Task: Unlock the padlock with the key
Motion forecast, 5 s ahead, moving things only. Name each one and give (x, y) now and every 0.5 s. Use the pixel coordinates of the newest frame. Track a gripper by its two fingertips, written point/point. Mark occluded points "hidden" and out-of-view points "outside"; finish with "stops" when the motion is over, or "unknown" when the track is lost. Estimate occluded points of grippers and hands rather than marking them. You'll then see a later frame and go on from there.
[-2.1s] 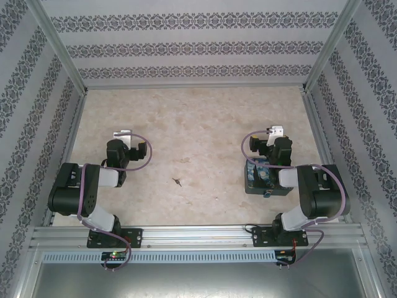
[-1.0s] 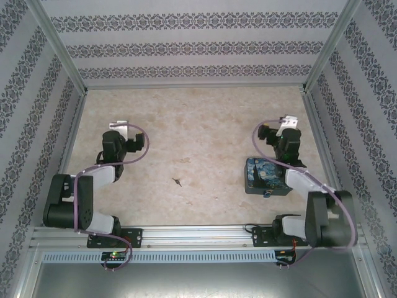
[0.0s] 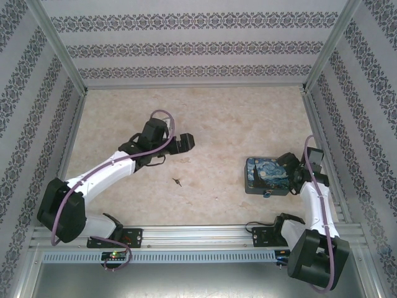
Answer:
Starry Night tin box: (269, 176) (245, 171) (237, 168) (226, 165) (214, 161) (204, 157) stops
small blue padlock: (267, 194) (238, 187) (233, 185) (224, 181) (213, 178) (204, 174) (203, 171) (204, 171) (204, 171) hidden hidden
robot's left gripper: (174, 145)/(192, 141) (193, 166)/(212, 164) (205, 156)/(224, 154) (189, 163)/(208, 159) (188, 163)/(205, 157) (183, 152)/(200, 145) (183, 149)/(200, 142) (173, 143)/(189, 135) (157, 147)/(174, 138) (145, 151)/(162, 141) (144, 153)/(160, 141)
robot's right gripper: (283, 161)/(294, 180) (250, 165)/(262, 179) (252, 161)/(263, 172) (228, 155)/(239, 163) (219, 150)/(229, 158) (214, 143)/(224, 151) (213, 139)/(224, 150) (231, 130)/(245, 145) (225, 137)/(241, 145) (191, 172)/(206, 169) (179, 183)/(191, 177)

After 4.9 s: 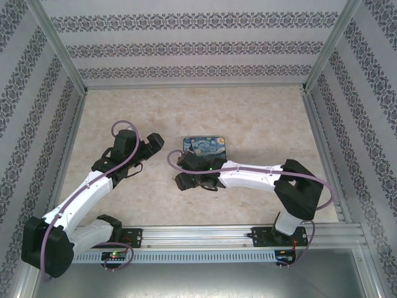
small metal keys on a ring: (177, 182) hidden hidden hidden hidden hidden hidden hidden (199, 156) (200, 158) hidden
robot's left gripper: (145, 152)/(160, 140) (141, 156)/(155, 142) (140, 158)/(153, 143) (139, 158)/(152, 144) (139, 159)/(152, 144) (140, 159)/(153, 144) (141, 159)/(154, 145) (153, 156)/(164, 144) (175, 154)/(184, 142) (190, 153)/(195, 144) (201, 156)/(206, 149)
robot's right gripper: (181, 182)/(193, 176) (173, 181)/(184, 176) (173, 183)/(182, 178) (173, 183)/(181, 178) (174, 183)/(181, 179) (176, 182)/(182, 179) (183, 180)/(184, 180) (187, 169)/(187, 169) (199, 157)/(199, 157) (206, 160)/(206, 160) (209, 157)/(209, 157)

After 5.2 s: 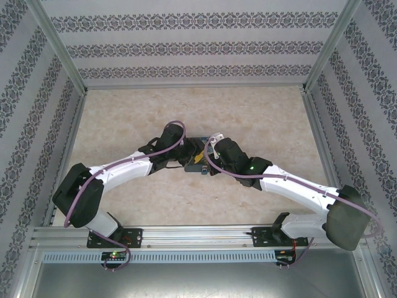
robot's left gripper: (203, 155)/(207, 149) (206, 153)/(207, 152) (206, 153)/(206, 153) (202, 148)/(202, 148) (200, 127)/(200, 127) (203, 117)/(203, 117) (205, 118)/(205, 118) stops
robot's right gripper: (209, 157)/(210, 156) (209, 157)/(210, 156) (207, 158)/(214, 155) (224, 140)/(245, 142) (229, 127)/(241, 140) (224, 115)/(230, 130) (218, 118)/(219, 122) (213, 122)/(214, 125) (210, 125)/(211, 127) stops

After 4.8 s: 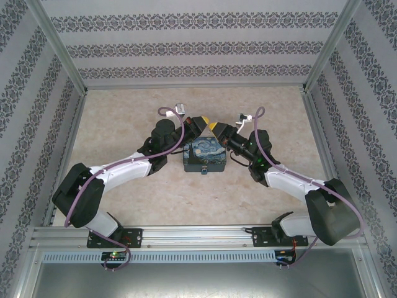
small metal keys on a ring: (210, 127) (210, 127) (209, 128) (209, 129) (215, 138) (217, 143) (217, 143) (218, 143) (218, 143) (217, 145) (216, 147)
robot's left gripper: (207, 120)/(207, 120) (207, 120)/(207, 120) (207, 120)/(207, 120) (206, 121)/(207, 120) (193, 133)/(205, 124) (183, 163)/(200, 160) (187, 178)/(206, 180) (192, 177)/(210, 181) (193, 176)/(211, 180) (196, 175)/(211, 181) (198, 174)/(213, 180)
robot's right gripper: (210, 125)/(211, 127) (210, 124)/(211, 126) (210, 125)/(210, 126) (210, 126)/(210, 126) (219, 136)/(219, 136) (221, 142)/(221, 143) (220, 143)/(220, 143) (221, 142)/(221, 143) (221, 143)/(221, 144) (219, 145)/(219, 145) (219, 146)/(219, 146)

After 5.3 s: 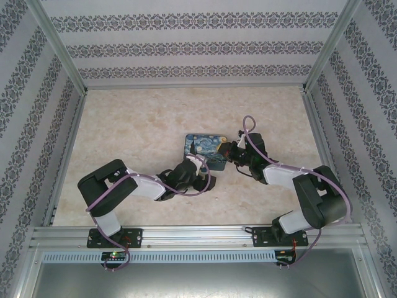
robot's left gripper: (200, 172)/(214, 178) (203, 169)/(218, 175) (206, 166)/(219, 169) (206, 167)/(219, 168) (206, 167)/(217, 167) (207, 167)/(215, 166) (207, 166)/(214, 164) (207, 166)/(213, 164) (206, 165)/(211, 163) stops

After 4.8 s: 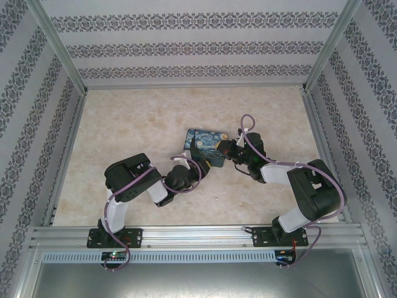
small metal keys on a ring: (215, 148) (215, 148) (215, 148) (215, 161) (210, 174) (210, 172) (207, 170) (205, 168) (204, 167) (205, 166) (202, 165)
robot's left gripper: (205, 165)/(209, 164) (205, 164)/(208, 163) (206, 164)/(207, 164) (202, 165)/(202, 165) (199, 163)/(199, 163) (199, 162)/(200, 162) (196, 160)/(197, 159) stops
robot's right gripper: (217, 145)/(217, 145) (217, 145)/(217, 145) (217, 147)/(218, 147) (219, 164)/(219, 164) (214, 175)/(214, 175) (214, 172)/(214, 172) (211, 169)/(211, 169) (207, 165)/(207, 165) (208, 166)/(208, 167) (207, 166)/(207, 167) (205, 164)/(205, 164)

